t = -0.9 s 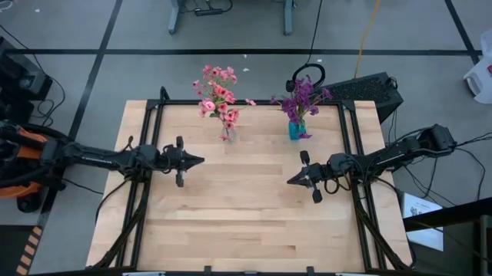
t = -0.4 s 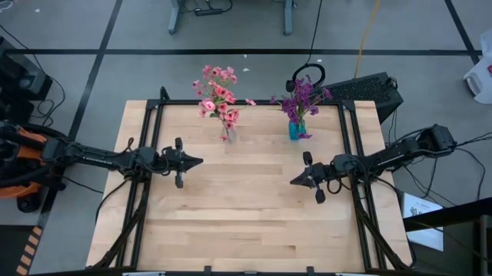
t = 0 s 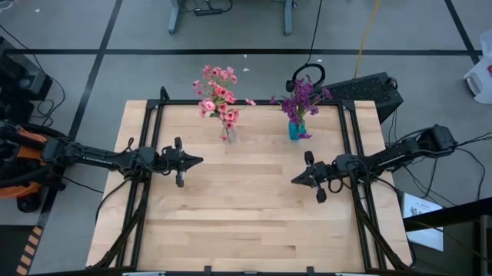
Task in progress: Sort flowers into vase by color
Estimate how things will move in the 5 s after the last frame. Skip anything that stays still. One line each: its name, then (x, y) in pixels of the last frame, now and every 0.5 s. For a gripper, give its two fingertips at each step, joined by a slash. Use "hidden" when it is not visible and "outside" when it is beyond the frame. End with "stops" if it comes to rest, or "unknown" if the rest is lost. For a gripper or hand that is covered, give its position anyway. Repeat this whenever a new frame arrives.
robot's left gripper: (203, 160)/(203, 160) (203, 159)/(203, 159) (200, 158)/(200, 158) (195, 157)/(195, 157) stops
robot's right gripper: (291, 182)/(291, 182) (296, 179)/(296, 179) (300, 176)/(300, 176) (304, 174)/(304, 174) (310, 172)/(310, 172) stops

